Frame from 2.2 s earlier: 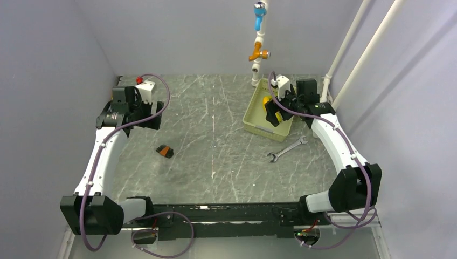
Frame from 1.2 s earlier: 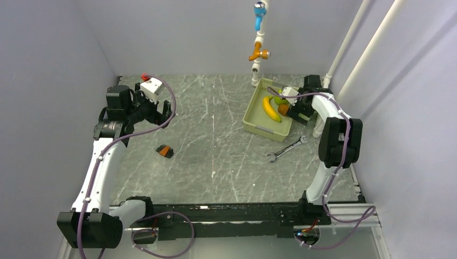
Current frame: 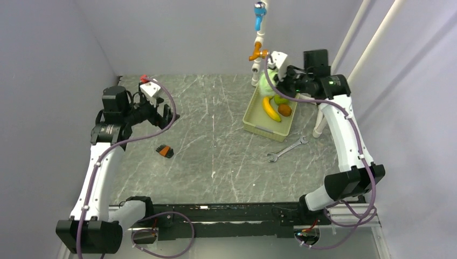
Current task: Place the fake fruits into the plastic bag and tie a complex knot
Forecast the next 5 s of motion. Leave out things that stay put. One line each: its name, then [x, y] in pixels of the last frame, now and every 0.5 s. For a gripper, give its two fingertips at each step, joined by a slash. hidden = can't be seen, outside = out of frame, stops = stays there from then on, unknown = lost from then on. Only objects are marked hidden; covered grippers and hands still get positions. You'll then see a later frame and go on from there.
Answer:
light green plastic bag: [268, 83] [216, 120] [202, 142] [185, 149] [183, 152] [186, 148] [192, 138] [198, 132] [197, 146] [198, 148] [199, 141]
robot's left gripper: [164, 100]/[179, 115] [194, 112]/[200, 138] [197, 132]/[197, 132] [177, 137]/[177, 137] [177, 135]/[177, 135] [181, 138]/[181, 138] [169, 118]/[169, 118] [153, 103]/[166, 113] [184, 126]/[191, 153] [191, 141]/[191, 141] [187, 133]/[187, 133]
robot's right gripper: [275, 90]/[276, 90] [216, 127]/[216, 127] [205, 133]/[204, 122] [214, 134]/[213, 115] [206, 142]/[209, 120] [185, 164]/[186, 142] [208, 135]/[208, 135] [222, 128]/[222, 128] [208, 144]/[208, 144] [210, 146]/[210, 145] [235, 148]/[240, 132]

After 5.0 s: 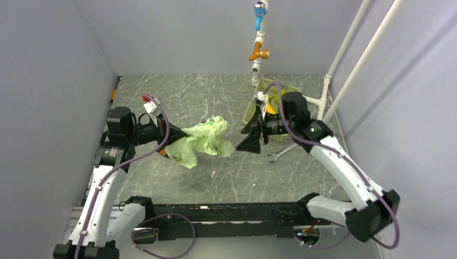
light green plastic bag: [199, 142] [201, 132] [204, 129] [209, 135] [213, 141] [209, 142] [203, 140] [203, 140] [205, 136] [210, 134] [208, 139]
robot's left gripper: [186, 133]/[186, 133] [189, 129]/[189, 129] [166, 111]/[166, 111] [166, 124]/[177, 141] [177, 131]/[188, 141] [175, 147]/[175, 147] [174, 151]/[174, 151] [174, 150]/[174, 150] [169, 151]/[169, 151] [153, 139]/[153, 139] [178, 145]/[182, 163]
robot's right gripper: [236, 147]/[240, 132] [217, 134]/[220, 128] [242, 135]/[242, 135] [235, 140]/[235, 140] [233, 144]/[233, 144] [227, 133]/[233, 123] [237, 158]/[248, 147] [219, 174]/[229, 163] [227, 165]/[227, 165] [241, 162]/[241, 162] [241, 166]/[241, 166]

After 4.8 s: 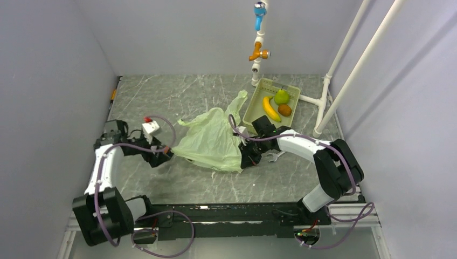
light green plastic bag: [212, 139] [202, 138] [201, 143] [204, 148] [205, 143] [210, 134] [193, 136] [187, 138] [186, 137] [191, 136] [196, 139]
robot's left gripper: [161, 143]/[170, 158] [175, 151]/[175, 151] [174, 143]/[174, 143] [178, 146]/[178, 146] [169, 157]/[169, 157] [169, 154]/[169, 154] [150, 119]/[154, 128] [146, 125]/[156, 145] [179, 168]/[179, 191] [176, 175]/[176, 175] [173, 171]/[171, 191]
robot's right gripper: [241, 167]/[241, 167] [243, 162]/[243, 162] [230, 121]/[238, 104] [187, 132]/[195, 114] [221, 87]/[221, 87] [228, 79]/[228, 79] [223, 97]/[236, 90] [229, 128]/[238, 115] [224, 139]/[230, 127] [230, 133]/[230, 133] [240, 127]/[240, 126]

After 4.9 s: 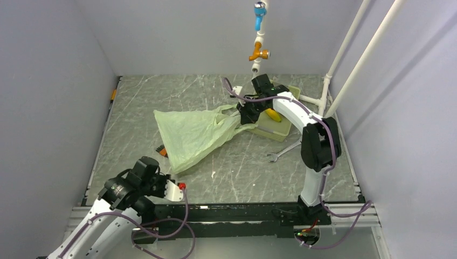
light green plastic bag: [196, 135] [194, 151] [193, 163] [193, 164] [191, 157] [193, 160] [193, 166] [199, 165] [207, 165] [205, 159] [198, 148]
robot's left gripper: [168, 182]/[168, 183] [178, 115]/[187, 133] [214, 120]/[221, 132] [209, 148]/[209, 148] [187, 132]/[187, 132] [184, 130]/[184, 130] [186, 139]/[186, 139] [160, 130]/[161, 130] [166, 155]/[175, 149] [194, 153]/[196, 151] [164, 127]/[164, 127]
robot's right gripper: [241, 124]/[241, 124] [245, 154]/[245, 153] [246, 159]/[246, 159] [250, 162]/[250, 162] [258, 158]/[260, 138] [244, 155]/[257, 147] [220, 162]/[231, 162] [239, 153]/[239, 153] [243, 161]/[243, 161] [240, 159]/[240, 159] [251, 148]/[251, 148]

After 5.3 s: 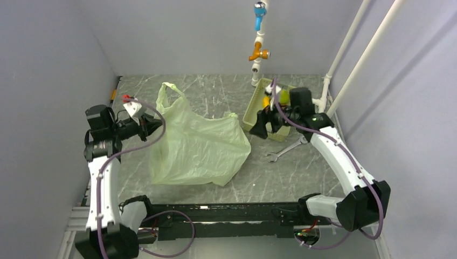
light green plastic bag: [197, 145] [205, 156] [204, 158] [204, 135] [210, 120] [200, 133] [190, 146] [195, 144] [201, 134] [196, 135] [194, 139]
robot's left gripper: [164, 121]/[164, 121] [173, 134]/[173, 134] [173, 141]/[173, 141] [136, 116]/[151, 132] [135, 121]/[152, 133] [166, 99]/[181, 122] [187, 118]/[191, 123] [184, 127]/[184, 127] [186, 117]/[186, 117] [182, 123]/[182, 123] [186, 133]/[186, 133]
robot's right gripper: [250, 131]/[261, 120] [231, 113]/[238, 92] [219, 144]/[219, 143] [214, 122]/[214, 122] [228, 103]/[228, 103] [204, 112]/[204, 112] [199, 118]/[199, 118] [218, 103]/[223, 84] [231, 125]/[236, 107] [208, 137]/[208, 136] [217, 177]/[212, 169]

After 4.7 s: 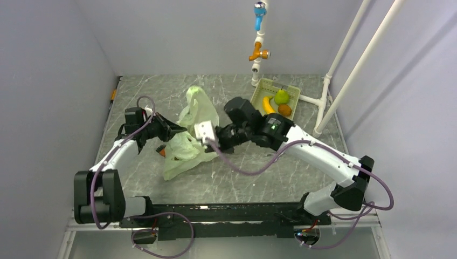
light green plastic bag: [193, 138] [195, 139] [197, 141] [198, 142] [205, 142] [204, 142] [199, 144] [202, 143] [204, 144] [204, 141] [205, 138]
yellow fake banana: [271, 109] hidden hidden hidden [271, 109] [271, 109] [271, 109] [271, 109] [271, 109] [269, 107] [249, 94]
robot's left gripper: [185, 129]/[185, 129] [184, 124]/[184, 124] [187, 128]/[187, 128] [189, 131]/[190, 130] [194, 104]/[202, 124] [210, 107]/[211, 107] [198, 102]/[198, 102] [203, 104]/[203, 104] [206, 107]/[206, 107] [206, 106]/[206, 106] [205, 102]/[205, 102]
robot's right gripper: [205, 152]/[205, 151] [217, 173]/[209, 149] [223, 121]/[232, 93] [219, 112]/[220, 109] [218, 108]/[218, 108] [218, 110]/[218, 109] [255, 101]/[266, 90] [262, 116]/[272, 108] [264, 110]/[273, 104] [265, 112]/[268, 110] [262, 87]/[265, 83]

